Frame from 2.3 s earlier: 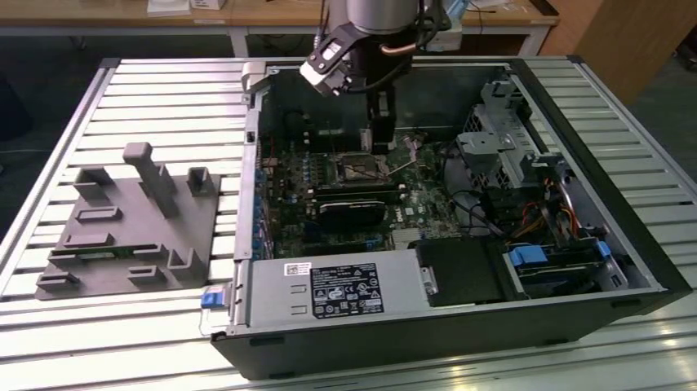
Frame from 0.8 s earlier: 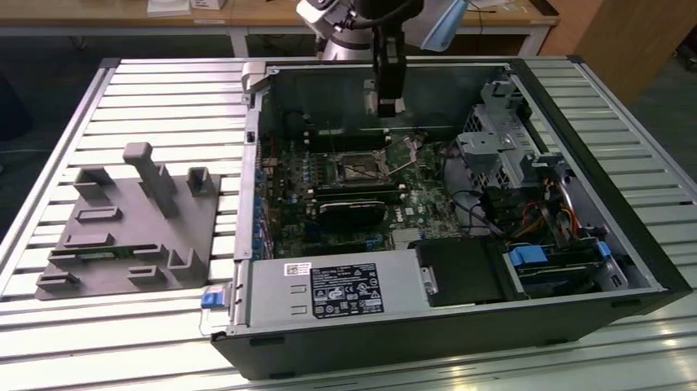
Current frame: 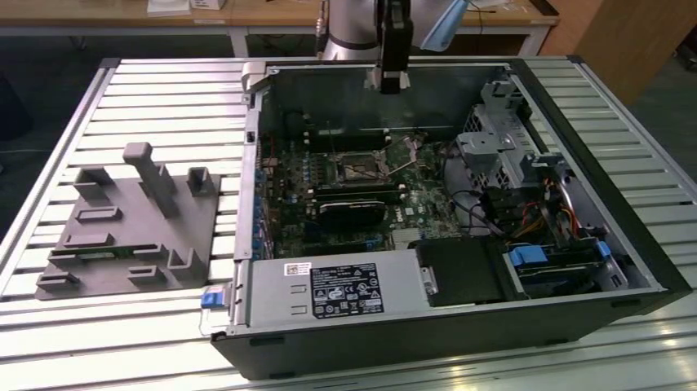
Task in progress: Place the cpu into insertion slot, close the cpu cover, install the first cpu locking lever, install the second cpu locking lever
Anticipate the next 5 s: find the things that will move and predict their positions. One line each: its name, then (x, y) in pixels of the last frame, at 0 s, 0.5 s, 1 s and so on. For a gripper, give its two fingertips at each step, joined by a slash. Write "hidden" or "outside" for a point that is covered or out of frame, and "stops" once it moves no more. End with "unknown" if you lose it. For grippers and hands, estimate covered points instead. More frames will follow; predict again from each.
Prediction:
square silver CPU: (389, 80) (390, 76) (389, 79) (388, 85) (386, 92) (385, 98) (384, 103) (383, 105) (382, 109) (380, 113) (379, 117)
gripper: (389, 102)/(386, 81) (390, 99)/(387, 78) (389, 102)/(386, 82) (387, 108)/(384, 87) (386, 115)/(383, 95) (386, 120)/(381, 100) (386, 125)/(380, 105) (386, 127)/(378, 106) (385, 129)/(377, 108) (384, 134)/(375, 113) (382, 137)/(375, 116)

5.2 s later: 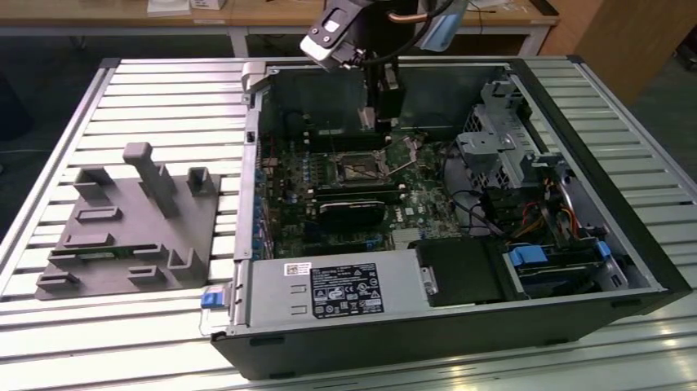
square silver CPU: (379, 118) (377, 122) (376, 126) (375, 130) (374, 133) (373, 136) (372, 140) (370, 145) (368, 149) (367, 153) (366, 157)
gripper: (382, 138)/(375, 118) (380, 142)/(374, 122) (379, 146)/(374, 126) (378, 151)/(373, 130) (377, 154)/(372, 133) (376, 156)/(371, 136) (374, 160)/(370, 140) (372, 164)/(367, 144) (370, 167)/(365, 147) (369, 170)/(364, 151) (369, 175)/(363, 155)

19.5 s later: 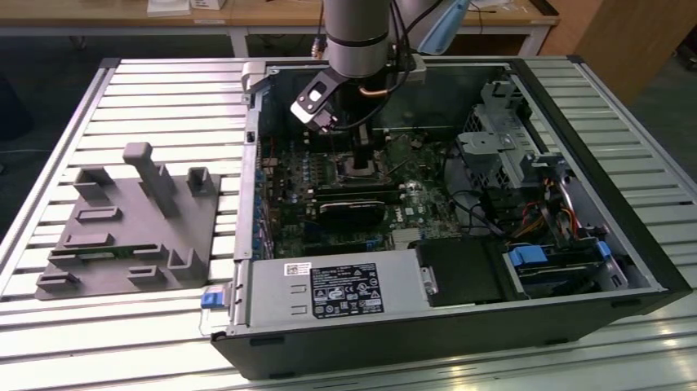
gripper: (361, 174)/(358, 155) (361, 170)/(359, 160) (360, 167)/(359, 164) (360, 165)/(360, 165) (360, 162)/(360, 162) (361, 155)/(361, 155) (361, 150)/(361, 150) stops

